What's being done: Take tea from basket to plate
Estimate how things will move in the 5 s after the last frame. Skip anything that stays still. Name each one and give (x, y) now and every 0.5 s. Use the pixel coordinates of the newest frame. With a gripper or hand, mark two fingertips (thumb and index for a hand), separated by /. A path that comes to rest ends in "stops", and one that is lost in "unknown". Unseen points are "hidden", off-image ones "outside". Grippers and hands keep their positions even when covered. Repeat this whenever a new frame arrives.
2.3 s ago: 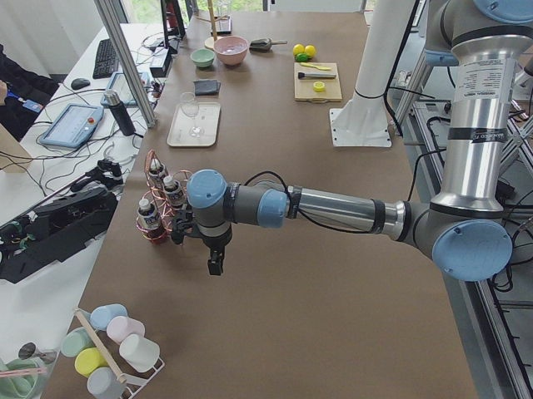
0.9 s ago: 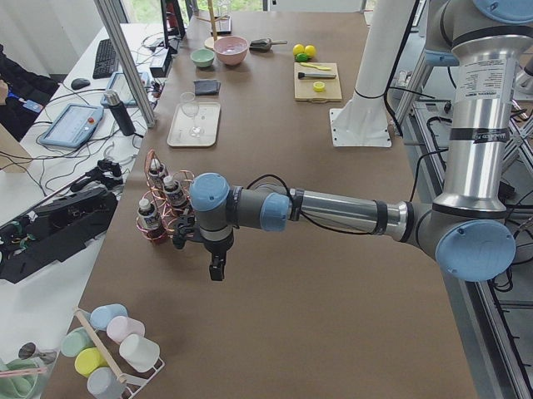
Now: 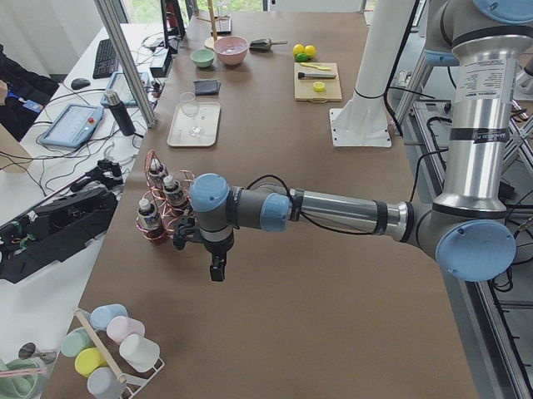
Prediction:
robot's left gripper: (221, 278)/(226, 249) (221, 278)/(226, 250) (222, 279)/(227, 251) (222, 277)/(227, 249) (222, 277)/(227, 249) (221, 274)/(226, 246) (219, 273)/(225, 245) (197, 256)/(208, 231) (174, 212)/(197, 196) (146, 181)/(176, 174) (125, 164)/(156, 158)

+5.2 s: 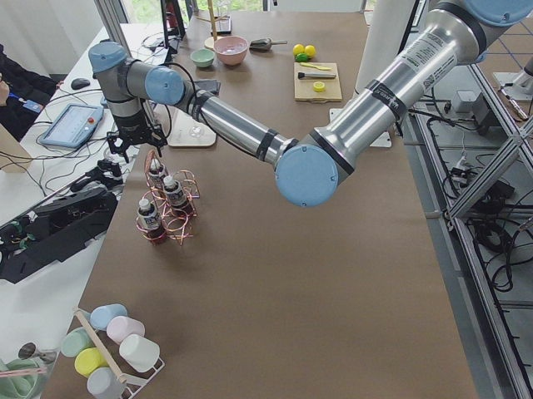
copper wire basket: (169, 206) (169, 206) (169, 206) (170, 204) (176, 195) (190, 176) (205, 158) (228, 151) (244, 144) (252, 138) (261, 129)
tea bottle with white cap: (160, 179) (160, 179) (160, 179) (158, 178) (158, 173) (175, 153) (192, 136) (216, 130) (231, 125) (239, 120) (247, 112)
tea bottle with white cap: (152, 221) (152, 221) (152, 221) (152, 221) (157, 215) (171, 195) (186, 176) (211, 168) (229, 160) (240, 153) (249, 142)
tea bottle with white cap: (177, 196) (177, 196) (177, 196) (178, 195) (185, 188) (200, 170) (216, 154) (238, 146) (253, 139) (262, 133) (270, 123)
bystander's hand: (8, 88)/(5, 101) (8, 88)/(5, 101) (8, 88)/(5, 101) (8, 88)/(5, 101) (8, 88)/(5, 101) (8, 88)/(5, 101) (8, 88)/(5, 101) (8, 88)/(5, 101) (24, 88)/(24, 95) (55, 87)/(60, 83) (27, 77)/(26, 81)
robot's left gripper: (129, 162)/(159, 157) (139, 164)/(167, 159) (142, 167)/(163, 164) (145, 162)/(153, 161) (147, 149)/(155, 148) (163, 135)/(171, 134) (189, 112)/(197, 112) (216, 106)/(223, 105) (233, 104)/(239, 103) (244, 97)/(249, 95) (252, 87)/(258, 85)
robot's right gripper: (283, 10)/(286, 2) (283, 10)/(286, 2) (283, 10)/(285, 2) (283, 10)/(285, 2) (282, 10)/(285, 2) (282, 10)/(285, 2) (282, 10)/(285, 2) (282, 9)/(284, 2) (282, 9)/(284, 2) (282, 9)/(284, 2) (271, 9)/(273, 1)

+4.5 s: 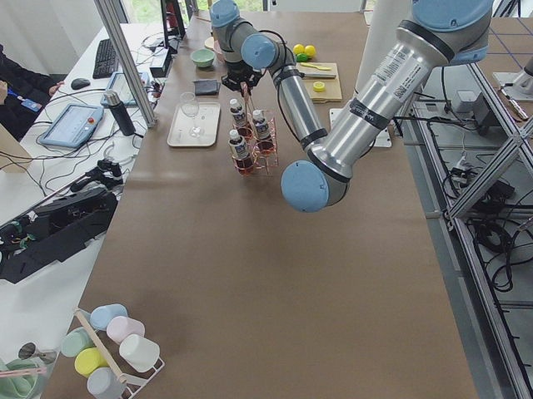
copper wire basket: (253, 137) (262, 128) (266, 123) (269, 120) stops
tea bottle with white cap: (240, 120) (248, 112) (252, 107) (254, 104) (255, 103) (255, 104) (256, 104) (256, 104) (256, 104) (256, 104) (254, 100)
tea bottle with white cap: (241, 152) (250, 142) (255, 136) (258, 134) stops
tea bottle with white cap: (262, 132) (270, 122) (274, 117) (276, 114) stops
bystander's hand: (57, 87)/(63, 82) (24, 75)/(22, 81) outside outside outside outside (55, 97)/(53, 105) stops
robot's left gripper: (245, 96)/(250, 95) (253, 86)/(259, 84) (260, 80)/(265, 78) stops
robot's right gripper: (282, 9)/(284, 2) (269, 10)/(271, 2) (254, 23)/(260, 14) (248, 32)/(256, 24) (248, 37)/(257, 30) (252, 54)/(259, 48) (245, 68)/(257, 62) (239, 82)/(253, 76) (245, 95)/(255, 91) (250, 97)/(259, 93) (252, 94)/(259, 90)

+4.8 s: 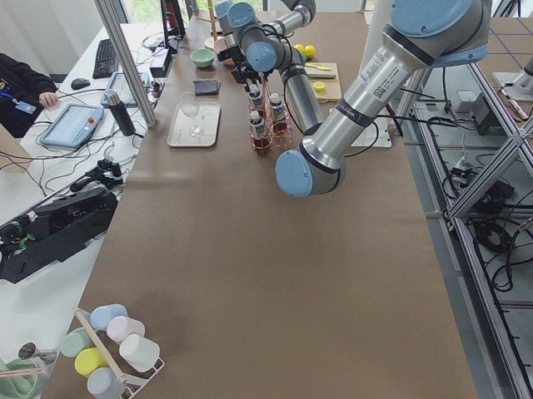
copper wire basket: (270, 120) (270, 120) (270, 120) (263, 117) (256, 114) (249, 122) (239, 147) (221, 176) (206, 194) (196, 202) (185, 210)
tea bottle with white cap: (257, 105) (251, 91) (245, 78) (228, 75) (209, 74) (201, 84) (205, 97) stops
tea bottle with white cap: (259, 133) (259, 133) (259, 133) (253, 131) (245, 129) (240, 140) (229, 167) (206, 197) (188, 215) (176, 222) (164, 228)
tea bottle with white cap: (277, 114) (277, 114) (277, 114) (271, 111) (264, 107) (257, 115) (246, 139) (229, 169) (215, 188) (205, 197) (194, 205)
bystander's hand: (57, 98)/(53, 105) (57, 98)/(53, 105) (57, 98)/(53, 105) (57, 98)/(53, 105) (57, 98)/(53, 105) (57, 98)/(53, 105) (57, 98)/(53, 105) (57, 98)/(53, 105) (48, 94)/(44, 101) (32, 87)/(27, 93) (16, 80)/(9, 85)
robot's left gripper: (261, 83)/(266, 82) (261, 83)/(266, 82) (261, 83)/(266, 81) (262, 79)/(267, 77) (253, 68)/(259, 67) (243, 81)/(249, 80) (228, 107)/(234, 105) (204, 139)/(211, 138) (175, 159)/(182, 159) (158, 175)/(165, 175) (152, 182)/(159, 183)
robot's right gripper: (252, 95)/(259, 91) (253, 93)/(258, 90) (239, 65)/(245, 64) (219, 38)/(225, 38) (205, 47)/(210, 47) (202, 69)/(205, 67) (205, 83)/(208, 80) (204, 82)/(207, 79) (207, 63)/(214, 59) (237, 45)/(242, 41) (271, 24)/(272, 19)

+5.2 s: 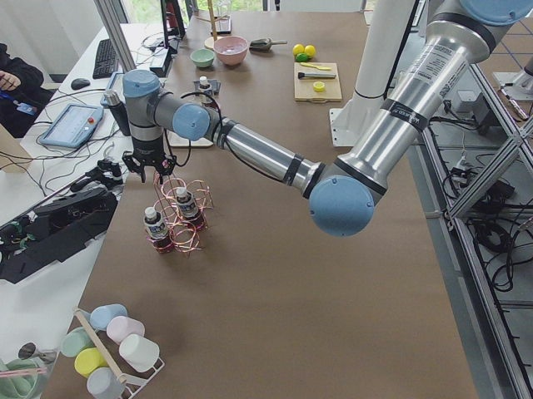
robot's left gripper: (148, 182)/(159, 183) (135, 176)/(166, 178) (131, 167)/(162, 162) (146, 197)/(167, 176) (169, 256)/(183, 225) (221, 299)/(224, 264) (217, 283)/(221, 252) (201, 254)/(206, 228) (207, 265)/(212, 238) (221, 279)/(224, 250) (225, 283)/(227, 255)
robot's right gripper: (284, 16)/(283, 10) (294, 3)/outside (296, 0)/outside stops

